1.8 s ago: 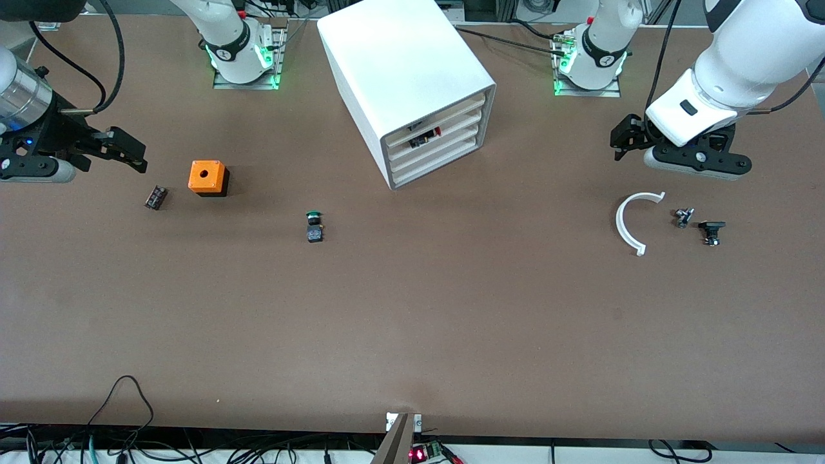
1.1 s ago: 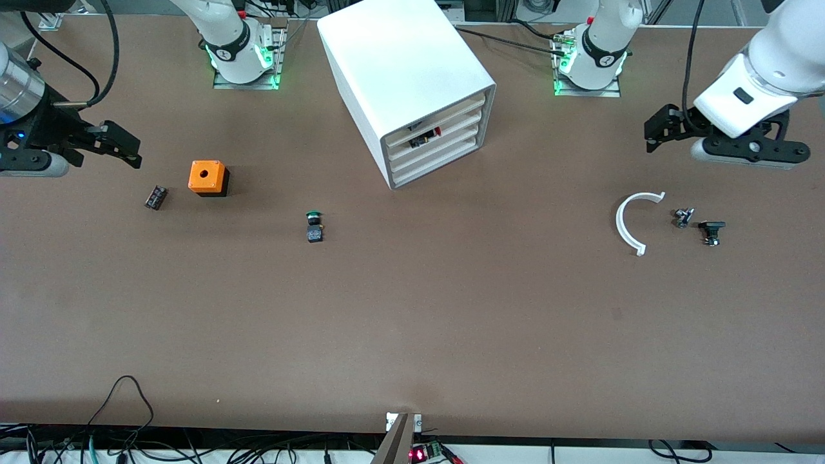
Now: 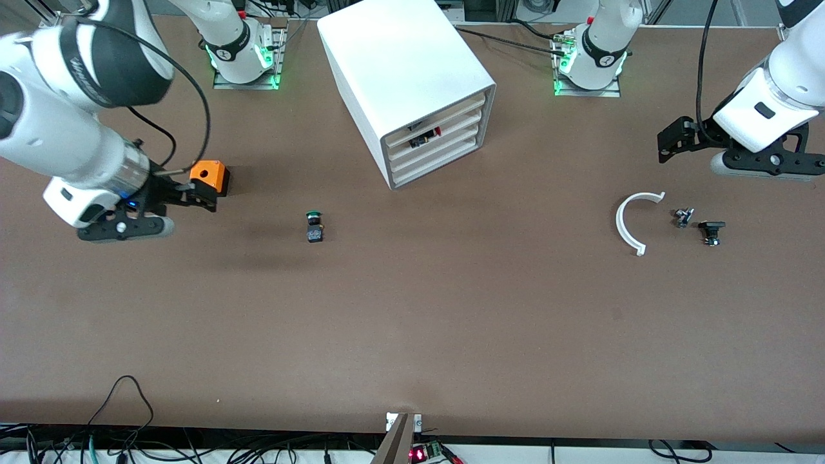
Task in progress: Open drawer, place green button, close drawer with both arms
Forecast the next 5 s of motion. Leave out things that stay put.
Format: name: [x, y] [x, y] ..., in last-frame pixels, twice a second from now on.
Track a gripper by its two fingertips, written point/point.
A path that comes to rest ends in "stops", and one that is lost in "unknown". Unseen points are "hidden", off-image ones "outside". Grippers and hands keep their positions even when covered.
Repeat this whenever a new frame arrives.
green push button: [314, 227] [314, 227] [314, 227] [314, 227] [314, 227] [314, 227] [305, 228] [291, 230] [285, 227] [299, 215] [341, 201]
white drawer: [421, 133] [421, 133] [421, 133] [421, 133] [421, 133] [421, 133] [421, 133] [421, 133] [423, 135] [431, 146] [449, 167]
robot's left gripper: [661, 159]/[715, 162] [656, 151]/[708, 156] [627, 125]/[675, 133] [562, 131]/[592, 152] [503, 158]/[530, 177] [476, 172]/[490, 191] [460, 157]/[465, 171] [446, 141]/[449, 152] [446, 143]/[447, 146] [461, 166]/[462, 169] [482, 196]/[483, 199]
robot's right gripper: [166, 212]/[212, 208] [222, 238]/[264, 231] [258, 247]/[296, 240] [286, 245]/[321, 240] [299, 240]/[329, 237] [307, 237]/[321, 236] [300, 240]/[315, 239] [280, 243]/[296, 244] [267, 239]/[285, 242] [283, 223]/[300, 230] [323, 211]/[338, 222]

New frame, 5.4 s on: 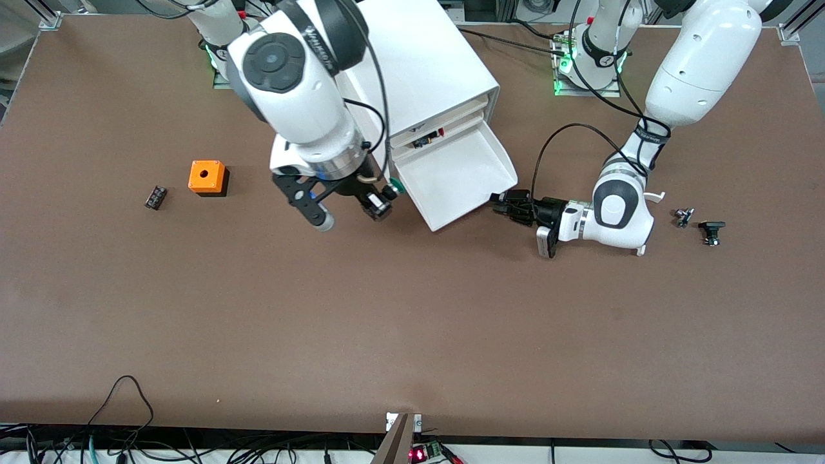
green push button: [385, 197] [433, 195] [454, 197] [466, 197] [466, 198] [465, 198] [465, 198] [465, 198] [465, 198] [465, 198] [457, 186]
robot's left gripper: [490, 198]/[492, 206] [516, 193]/[528, 206] [575, 183]/[603, 193] [650, 200]/[694, 207] [661, 201]/[707, 207] [661, 200]/[707, 205] [635, 221]/[681, 225] [538, 244]/[578, 238] [480, 240]/[510, 227] [471, 227]/[500, 213] [452, 208]/[480, 194]
robot's right gripper: [367, 205]/[380, 218] [417, 198]/[427, 211] [439, 197]/[447, 211] [453, 197]/[460, 209] [451, 194]/[462, 215] [413, 201]/[439, 228] [332, 240]/[370, 258] [220, 267]/[263, 275] [153, 257]/[199, 259] [101, 205]/[151, 205] [93, 164]/[144, 164]

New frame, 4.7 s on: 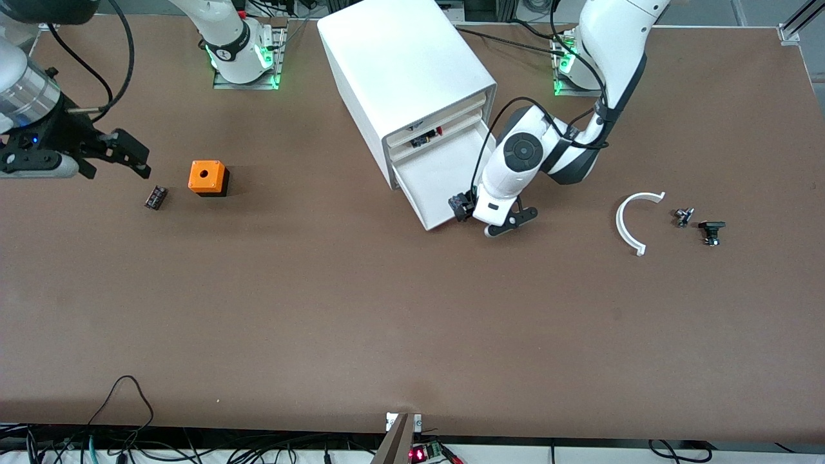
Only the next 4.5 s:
green push button: [465, 198] [449, 174] [439, 158] [432, 147] stops
white drawer: [451, 173] [436, 151] [427, 139] [421, 133] stops
robot's left gripper: [463, 218]/[492, 205] [442, 194]/[471, 180] [432, 179]/[461, 166] [427, 171]/[456, 158] [426, 170]/[456, 157] [424, 163]/[454, 151] [444, 178]/[478, 167] [525, 203]/[571, 202] [626, 201]/[679, 210] [663, 173]/[716, 180]
robot's right gripper: [96, 175]/[146, 176] [93, 162]/[144, 162] [103, 151]/[154, 153] [92, 151]/[144, 152] [81, 159]/[132, 162] stops

